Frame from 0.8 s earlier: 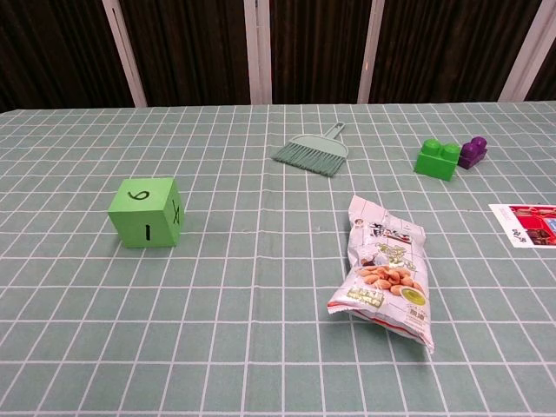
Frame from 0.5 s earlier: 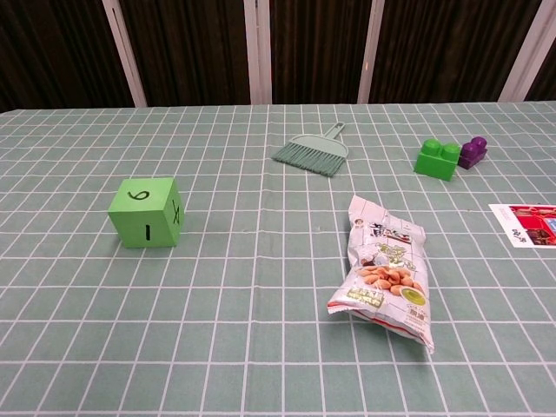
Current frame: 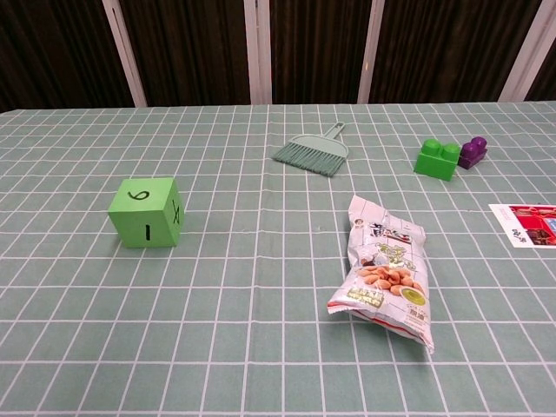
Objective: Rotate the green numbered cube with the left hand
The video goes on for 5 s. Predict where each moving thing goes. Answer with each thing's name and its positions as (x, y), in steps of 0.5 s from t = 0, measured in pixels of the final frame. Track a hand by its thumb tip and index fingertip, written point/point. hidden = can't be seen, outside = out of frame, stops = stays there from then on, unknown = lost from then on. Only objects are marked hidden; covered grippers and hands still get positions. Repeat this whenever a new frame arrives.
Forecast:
green numbered cube: (146, 213) (146, 213) (146, 213) (146, 213) (146, 213) (152, 214) (167, 216) (180, 217) (189, 213) (200, 207) (198, 198)
five-fingered robot hand: outside outside (0, 162)/(20, 147) (24, 185)/(60, 174) (48, 208)/(93, 198) (71, 229)/(115, 214) (94, 243)/(139, 224) (129, 250)/(173, 228) (157, 244)/(197, 221) (180, 229)/(215, 204) (189, 213)/(217, 190)

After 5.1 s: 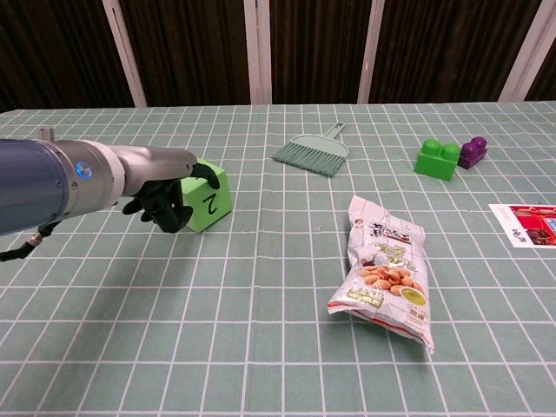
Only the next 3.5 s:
green numbered cube: (197, 195) (195, 195) (180, 186) (170, 181) stops
five-fingered robot hand: (190, 210)/(216, 187) (189, 210)/(215, 187) (177, 198)/(200, 174) (172, 192)/(191, 165) (173, 186)/(189, 160) (211, 85)/(239, 52) outside outside

